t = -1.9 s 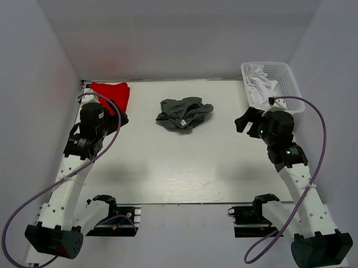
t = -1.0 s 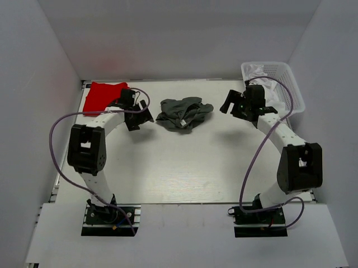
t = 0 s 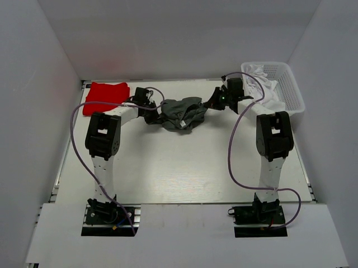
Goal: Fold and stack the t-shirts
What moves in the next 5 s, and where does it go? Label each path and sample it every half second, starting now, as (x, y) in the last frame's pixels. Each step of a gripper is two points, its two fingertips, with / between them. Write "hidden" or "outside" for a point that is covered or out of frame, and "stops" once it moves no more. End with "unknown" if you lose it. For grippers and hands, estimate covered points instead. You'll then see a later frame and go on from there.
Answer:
dark grey t-shirt: (183, 114) (183, 92) (178, 105) (175, 117) (179, 123) (182, 133) (184, 144) (186, 140) stops
robot's left gripper: (163, 123)/(163, 123) (143, 99)/(143, 99) (122, 93)/(122, 93) (118, 98)/(118, 98) (110, 111)/(110, 111) (144, 123)/(144, 123) (153, 116)/(153, 116) (150, 108)/(164, 102) (132, 156)/(147, 148) (138, 173)/(150, 167) (151, 165)/(151, 165)
robot's right gripper: (205, 106)/(205, 106) (223, 90)/(223, 90) (242, 82)/(242, 82) (249, 92)/(249, 92) (267, 113)/(267, 113) (236, 118)/(236, 118) (228, 110)/(228, 110) (221, 98)/(235, 102) (228, 139)/(243, 145) (224, 156)/(239, 161) (210, 179)/(225, 181)

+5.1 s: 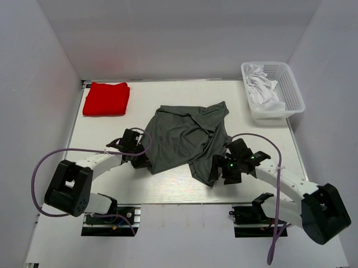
dark grey t-shirt: (186, 140) (187, 139) (194, 127) (201, 115) (211, 114) (206, 116) (198, 136) (196, 132) (198, 126) stops
robot's left gripper: (150, 165)/(150, 165) (150, 155)/(150, 155) (149, 123)/(149, 123) (126, 85)/(126, 85) (99, 85)/(99, 85) (87, 96)/(87, 96) (116, 101)/(116, 101) (134, 111)/(134, 111) (144, 98)/(144, 98) (146, 106)/(161, 102) (163, 131)/(176, 129)
robot's right gripper: (208, 180)/(224, 183) (209, 182)/(209, 183) (219, 125)/(219, 125) (278, 83)/(278, 83) (333, 76)/(333, 76) (325, 79)/(325, 79) (281, 83)/(281, 83) (256, 84)/(256, 84) (243, 77)/(243, 77) (230, 86)/(230, 86) (227, 92)/(227, 92)

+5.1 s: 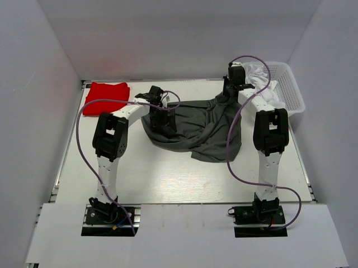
dark grey t-shirt: (197, 127) (196, 128) (196, 128) (200, 125) (208, 126) (206, 128) (206, 129) (206, 124) (210, 110) (194, 98) (190, 120)
robot's left gripper: (162, 133)/(176, 131) (165, 134)/(172, 132) (172, 131)/(172, 131) (164, 98)/(164, 98) (158, 106)/(174, 104) (171, 126)/(185, 125) (182, 124)/(183, 124) (179, 109)/(179, 109) (149, 75)/(149, 75) (103, 64)/(103, 64) (72, 80)/(72, 80)
robot's right gripper: (227, 92)/(227, 92) (228, 97)/(228, 97) (229, 99)/(229, 99) (241, 88)/(241, 88) (249, 83)/(249, 83) (244, 95)/(244, 95) (244, 96)/(244, 96) (248, 93)/(248, 93) (276, 70)/(276, 70) (298, 67)/(298, 67) (328, 76)/(328, 76)

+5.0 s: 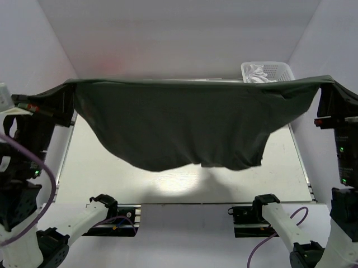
dark grey t-shirt: (190, 119) (194, 150) (192, 162) (193, 151) (193, 130) (190, 104) (191, 92) (199, 69) (195, 50) (195, 64) (193, 101)
robot's left gripper: (73, 79)/(73, 79) (85, 98)/(85, 98) (129, 113)/(129, 113) (137, 109)/(137, 109) (130, 89)/(130, 89) (106, 65)/(106, 65) (112, 54)/(112, 54) (122, 27)/(122, 27) (114, 22)/(114, 22) (82, 16)/(82, 16) (60, 40)/(60, 40)
robot's right gripper: (327, 75)/(327, 75) (314, 97)/(314, 97) (260, 107)/(260, 107) (253, 103)/(253, 103) (259, 86)/(259, 86) (279, 53)/(279, 53) (269, 39)/(269, 39) (264, 6)/(264, 6) outside outside (333, 40)/(333, 40)

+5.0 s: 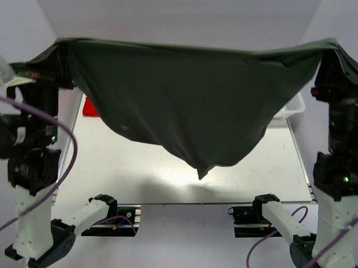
dark grey t-shirt: (193, 97) (195, 133) (191, 150) (189, 147) (189, 133) (190, 121) stops
robot's left gripper: (62, 38)/(62, 38) (57, 89)/(57, 89) (92, 95)/(92, 95) (132, 98)/(132, 98) (140, 89)/(140, 89) (141, 84)/(141, 84) (132, 80)/(146, 73) (133, 121)/(149, 115) (137, 157)/(150, 151) (142, 148)/(145, 147) (143, 144)/(143, 144)
robot's right gripper: (331, 37)/(331, 37) (332, 88)/(332, 88) (287, 88)/(287, 88) (246, 90)/(246, 90) (233, 83)/(233, 83) (227, 68)/(227, 68) (224, 65)/(239, 66) (221, 97)/(238, 100) (217, 152)/(233, 156) (211, 168)/(227, 171) (220, 172)/(220, 172)

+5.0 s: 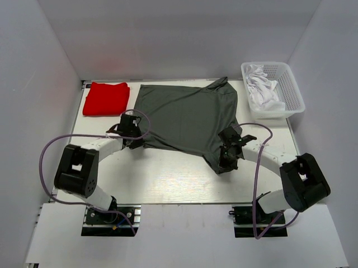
dark grey t-shirt: (190, 121) (187, 113) (192, 128) (195, 132) stops
robot's left gripper: (143, 144)/(143, 144) (140, 127)/(140, 127) (133, 166)/(150, 162) (135, 162)/(151, 157) (125, 157)/(142, 150) (113, 161)/(127, 149) (107, 161)/(121, 149) (106, 160)/(120, 148) (114, 155)/(128, 144) (136, 146)/(149, 140) (162, 154)/(174, 154)
robot's right gripper: (220, 171)/(220, 171) (228, 132)/(228, 132) (248, 143)/(248, 143) (246, 158)/(266, 162) (180, 164)/(194, 154) (146, 176)/(152, 163) (148, 173)/(151, 168) (152, 170)/(152, 170) (155, 159)/(155, 159) (177, 152)/(177, 152) (176, 154)/(176, 154)

